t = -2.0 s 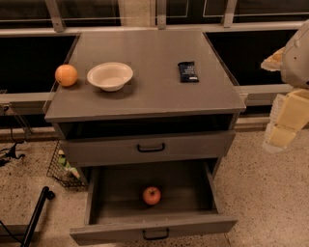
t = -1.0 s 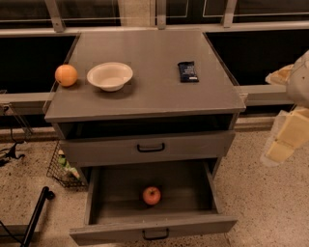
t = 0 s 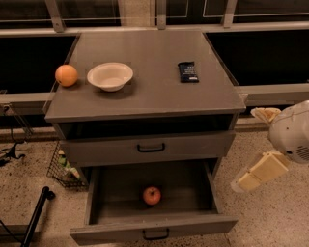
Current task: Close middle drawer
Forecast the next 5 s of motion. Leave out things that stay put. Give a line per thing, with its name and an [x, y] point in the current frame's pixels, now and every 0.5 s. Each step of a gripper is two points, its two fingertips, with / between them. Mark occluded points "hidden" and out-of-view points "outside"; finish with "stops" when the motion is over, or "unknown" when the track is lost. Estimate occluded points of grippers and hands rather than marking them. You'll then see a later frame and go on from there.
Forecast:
robot gripper: [252, 112]/[234, 188] [247, 120]/[230, 191] [235, 143]/[218, 200] [208, 183]/[201, 201] [190, 208]/[189, 212] [184, 221]/[183, 225] [185, 226]/[185, 231] [189, 229]/[189, 233] [191, 232]/[190, 236] [191, 241]/[191, 245] [189, 241]/[189, 245]

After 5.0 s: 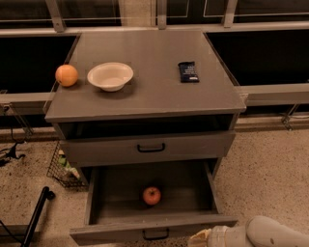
gray drawer with black handle: [153, 203] [153, 203] [153, 203] [152, 196] [152, 188] [152, 188] [152, 188] [151, 186] [151, 181] [151, 178] [151, 178]
red apple: [152, 196] [152, 196] [152, 196] [151, 186] [150, 175] [150, 175] [150, 175] [150, 172] [149, 164] [149, 158] [149, 158]
robot gripper: [189, 241]/[189, 245] [186, 239]/[186, 242] [181, 234]/[181, 238] [179, 230]/[179, 233] [176, 221]/[176, 224] [176, 219]/[176, 222] [175, 214]/[175, 218] [175, 207]/[175, 210] [175, 199]/[175, 201] [175, 191]/[175, 194] [175, 189]/[175, 192]

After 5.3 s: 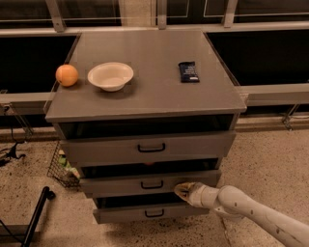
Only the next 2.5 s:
robot gripper: [175, 188]/[175, 191] [175, 187]/[175, 190] [175, 187]/[175, 190] [177, 190]/[177, 193] [179, 195]/[179, 198] [180, 197]/[180, 200]

